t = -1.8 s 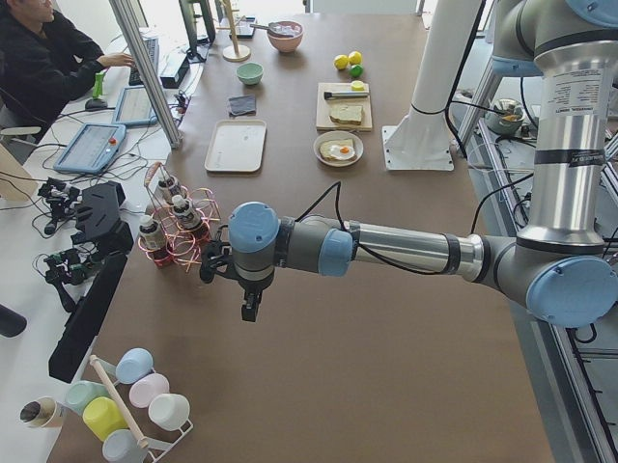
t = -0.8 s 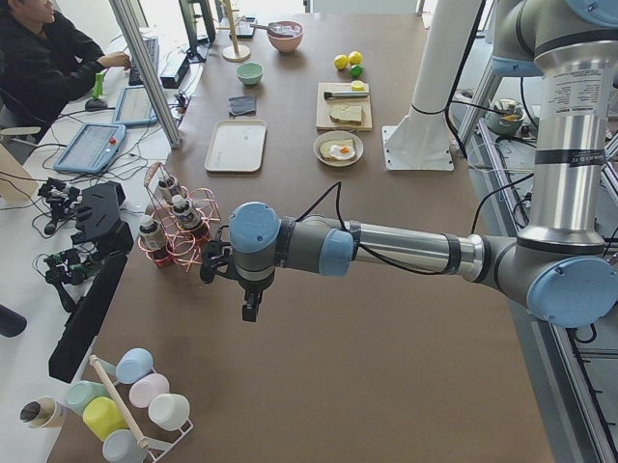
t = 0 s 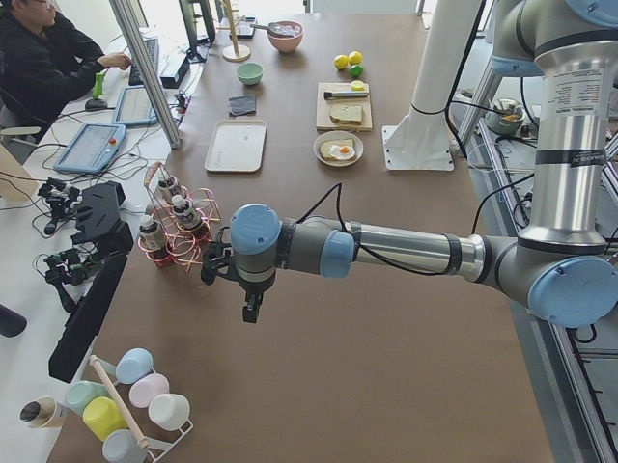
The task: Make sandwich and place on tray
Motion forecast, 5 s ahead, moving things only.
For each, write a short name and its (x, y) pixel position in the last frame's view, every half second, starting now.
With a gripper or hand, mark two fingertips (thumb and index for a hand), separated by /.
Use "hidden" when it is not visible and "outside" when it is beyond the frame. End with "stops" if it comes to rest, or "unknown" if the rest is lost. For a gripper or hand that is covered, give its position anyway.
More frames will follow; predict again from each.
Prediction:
hand on the left: (125, 58)/(131, 63) (125, 58)/(131, 63) (125, 58)/(131, 63) (125, 58)/(131, 63) (92, 38)/(100, 39) (63, 20)/(71, 17) (59, 20)/(66, 16) (55, 19)/(61, 15) (67, 21)/(76, 19) (79, 24)/(90, 23) (83, 24)/(94, 24)
robot's left gripper: (254, 315)/(262, 280) (253, 314)/(261, 279) (251, 312)/(260, 277) (250, 311)/(259, 276) (247, 308)/(256, 273) (244, 306)/(253, 271) (241, 304)/(251, 269) (241, 303)/(251, 269) (240, 300)/(250, 266) (234, 277)/(248, 247) (234, 253)/(248, 225)
robot's right gripper: (306, 6)/outside (306, 6)/outside (305, 6)/outside (305, 6)/outside (305, 6)/outside (305, 6)/outside (305, 6)/outside (304, 6)/outside (304, 6)/outside (299, 6)/outside (293, 11)/(290, 5)

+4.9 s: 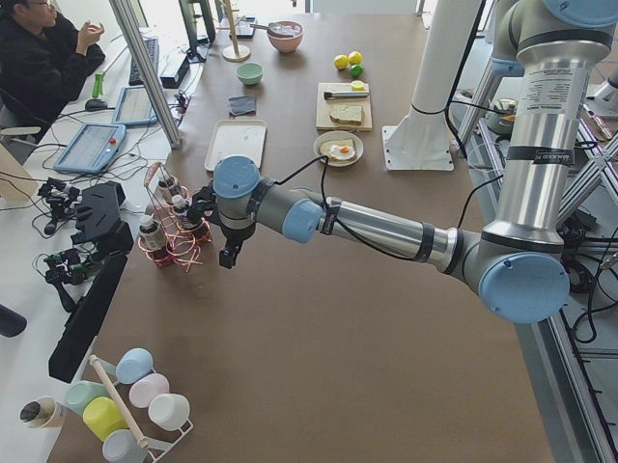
hand on the left: (88, 25)/(100, 26) (71, 22)/(79, 20) (54, 19)/(57, 13) stops
robot's left gripper: (232, 262)/(247, 234) (244, 227)/(254, 201) (258, 196)/(262, 171) (277, 178)/(277, 153) stops
robot's right gripper: (295, 9)/(293, 2) (289, 17)/(287, 12) (292, 36)/(293, 34) (314, 67)/(318, 65) (338, 92)/(339, 89) (346, 103)/(346, 98) (347, 107)/(347, 101) (347, 111)/(347, 107) (345, 109)/(345, 108) (342, 105)/(342, 105) (340, 107)/(340, 107)

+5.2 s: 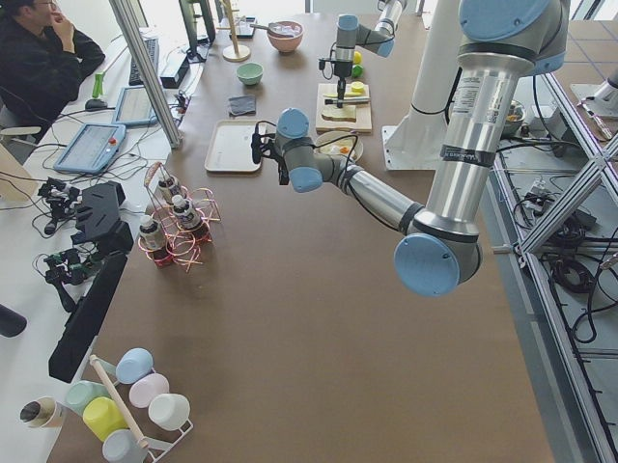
plain bread slice: (339, 113) (338, 127) (337, 142) (337, 144) (337, 145) (337, 146) (337, 146) (337, 146) (337, 146) (338, 144) (333, 137)
robot's left gripper: (281, 181)/(281, 157) (283, 182)/(283, 158) (284, 184)/(283, 161) (283, 185)/(283, 161) (288, 181)/(288, 157) (309, 176)/(309, 156) (332, 168)/(332, 159) (342, 169)/(342, 162) (345, 172)/(345, 165) (344, 168)/(344, 167) (340, 161)/(340, 160)
robot's right gripper: (339, 110)/(339, 110) (338, 124)/(338, 123) (335, 137)/(335, 137) (335, 141)/(335, 138) (331, 121)/(330, 114) (321, 87)/(322, 85) (311, 72)/(314, 70) stops

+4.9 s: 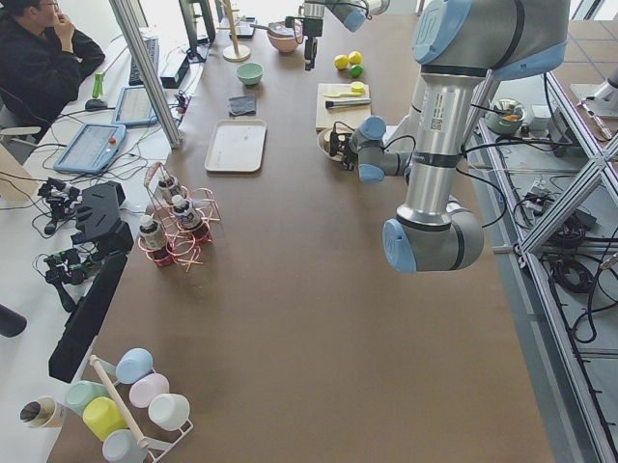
plain bread slice: (339, 141) (318, 128) (294, 118) (257, 126) (222, 134) (226, 134) (229, 134) stops
round white plate: (341, 145) (319, 131) (295, 122) (258, 130) (223, 138) (227, 138) (231, 139) stops
bread slice with fried egg: (340, 146) (319, 132) (295, 123) (258, 132) (223, 140) (227, 140) (230, 141) stops
robot's left gripper: (342, 163)/(342, 162) (329, 154)/(329, 153) (302, 137)/(302, 137) (261, 135)/(260, 134) (237, 154)/(237, 153) (238, 155)/(238, 154) (246, 151)/(246, 150) (246, 159)/(242, 151) (242, 165)/(232, 145) (246, 176)/(239, 154) (237, 198)/(240, 175)
robot's right gripper: (308, 73)/(311, 70) (308, 73)/(312, 71) (309, 73)/(312, 70) (308, 74)/(312, 71) (307, 76)/(310, 73) (305, 78)/(309, 74) (305, 78)/(308, 74) (304, 77)/(308, 74) (299, 70)/(302, 67) (282, 52)/(285, 48) (271, 28)/(272, 20)

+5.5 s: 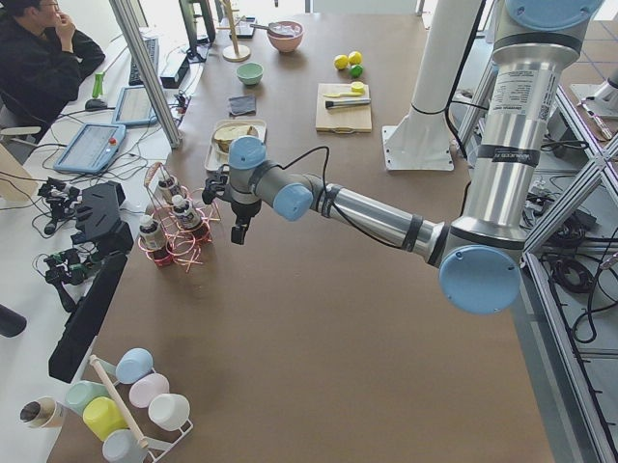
hand on the left: (57, 19)/(61, 14) (59, 21)/(64, 16) (83, 34)/(90, 31) (107, 47)/(115, 47) (123, 55)/(131, 57) stops
robot's left gripper: (241, 244)/(251, 219) (260, 285)/(271, 257) (278, 307)/(287, 276) (273, 315)/(283, 283) (258, 315)/(270, 284) (255, 312)/(267, 281) (252, 310)/(265, 279) (249, 308)/(262, 278) stops
robot's right gripper: (279, 8)/outside outside stops

